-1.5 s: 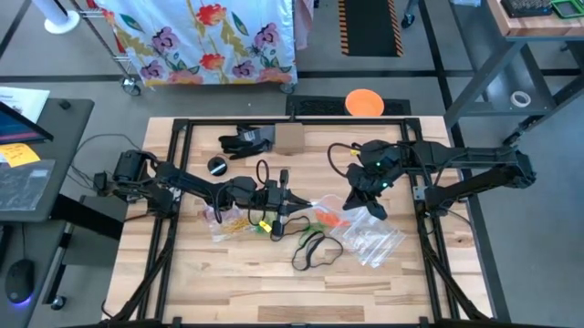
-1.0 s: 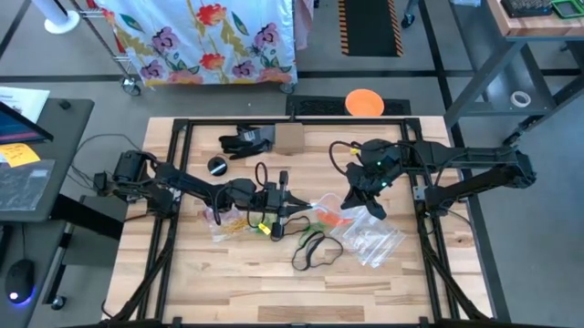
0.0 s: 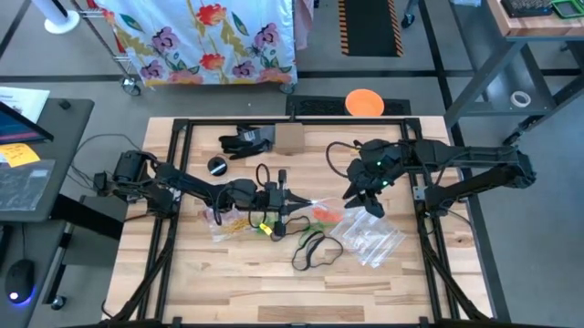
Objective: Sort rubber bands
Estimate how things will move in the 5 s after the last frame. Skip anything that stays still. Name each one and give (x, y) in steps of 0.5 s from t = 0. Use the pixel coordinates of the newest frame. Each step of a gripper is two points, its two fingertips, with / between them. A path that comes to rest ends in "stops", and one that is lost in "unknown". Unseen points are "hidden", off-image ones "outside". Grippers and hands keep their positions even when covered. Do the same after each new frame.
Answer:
robot's left gripper: (313, 203)/(313, 203) (313, 198)/(313, 198) (315, 199)/(315, 199) (315, 200)/(315, 200) (316, 199)/(316, 199) (316, 199)/(316, 199) (316, 199)/(316, 199) (316, 199)/(316, 199) (316, 202)/(316, 202) (315, 196)/(316, 203) (323, 194)/(323, 208)
robot's right gripper: (345, 207)/(343, 200) (323, 203)/(320, 192) (312, 207)/(310, 197) (315, 198)/(314, 188) (315, 203)/(314, 193) (315, 202)/(314, 195) (316, 200)/(316, 198) (318, 200)/(318, 198) stops

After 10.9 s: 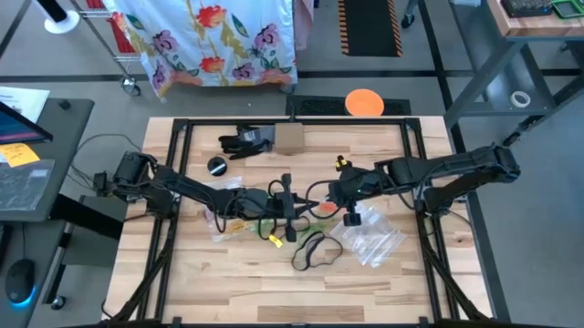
robot's left gripper: (319, 203)/(319, 203) (318, 193)/(319, 206) (324, 195)/(325, 210) (325, 192)/(327, 207) (325, 201)/(325, 201) (324, 200)/(324, 200) (322, 199)/(322, 199) (316, 201)/(316, 201) (314, 197)/(314, 201) (324, 189)/(327, 207) (324, 188)/(327, 206)

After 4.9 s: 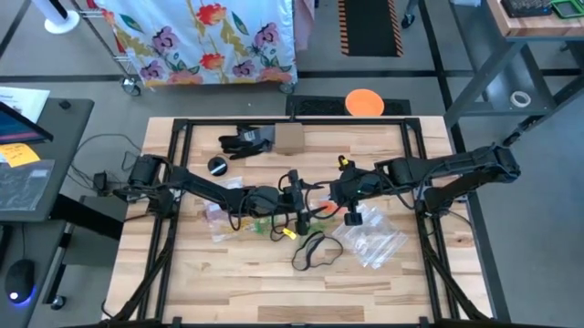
clear zip bag with orange rubber bands: (328, 203) (327, 203) (326, 204) (325, 205) (322, 206) (316, 207) (311, 203) (309, 202) (308, 198) (307, 194) (299, 195)
robot's left gripper: (324, 188)/(327, 206) (325, 193)/(326, 201) (326, 198)/(326, 199) (326, 200)/(326, 200) (323, 202)/(323, 202) (316, 200)/(316, 200) (308, 195)/(308, 195) (301, 193)/(301, 193) (300, 192)/(300, 192) (299, 192)/(299, 192) (295, 188)/(295, 188)
robot's right gripper: (329, 199)/(329, 197) (326, 198)/(326, 197) (327, 199)/(327, 197) (329, 199)/(329, 197) (332, 199)/(331, 197) (332, 199)/(332, 197) (332, 199)/(332, 197) (332, 199)/(332, 197) (323, 197)/(323, 193) (325, 189)/(325, 185) (339, 184)/(339, 169)

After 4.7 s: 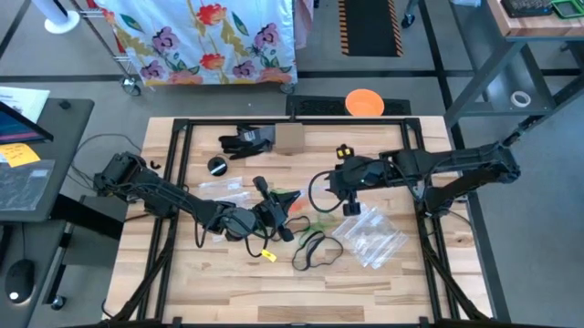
clear zip bag with orange rubber bands: (307, 193) (295, 196) (303, 199) (312, 203) (314, 203) (310, 200) (311, 197) (313, 200) (320, 203) stops
robot's left gripper: (299, 192)/(299, 192) (289, 191)/(289, 191) (275, 188)/(275, 188) (300, 193)/(300, 193) (296, 192)/(296, 192) (298, 192)/(298, 192) (299, 190)/(299, 190) (296, 185)/(297, 189) (303, 189)/(305, 203) (322, 193)/(324, 206) (319, 196)/(320, 208)
robot's right gripper: (326, 189)/(325, 181) (354, 180)/(355, 166) (344, 182)/(345, 171) (329, 199)/(329, 187) (335, 192)/(336, 182) (332, 197)/(332, 186) (332, 200)/(331, 192) (330, 195)/(330, 195) stops

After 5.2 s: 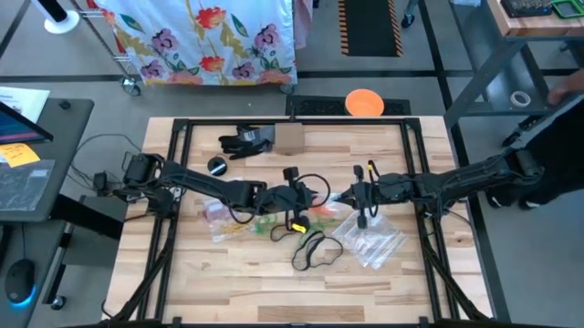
clear zip bag with orange rubber bands: (322, 201) (302, 198) (272, 215) (245, 247) (238, 248) (235, 242) (232, 235) stops
robot's left gripper: (317, 194)/(318, 195) (314, 192)/(314, 192) (269, 208)/(269, 208) (242, 246)/(242, 246) (244, 271)/(244, 271) (234, 244)/(234, 244) (227, 214)/(227, 214) (227, 210)/(229, 214) (228, 202)/(232, 209) (249, 212)/(252, 218) (252, 206)/(255, 211)
robot's right gripper: (331, 199)/(331, 199) (333, 201)/(333, 190) (340, 202)/(341, 188) (338, 192)/(340, 178) (336, 185)/(338, 171) (336, 185)/(338, 172) stops

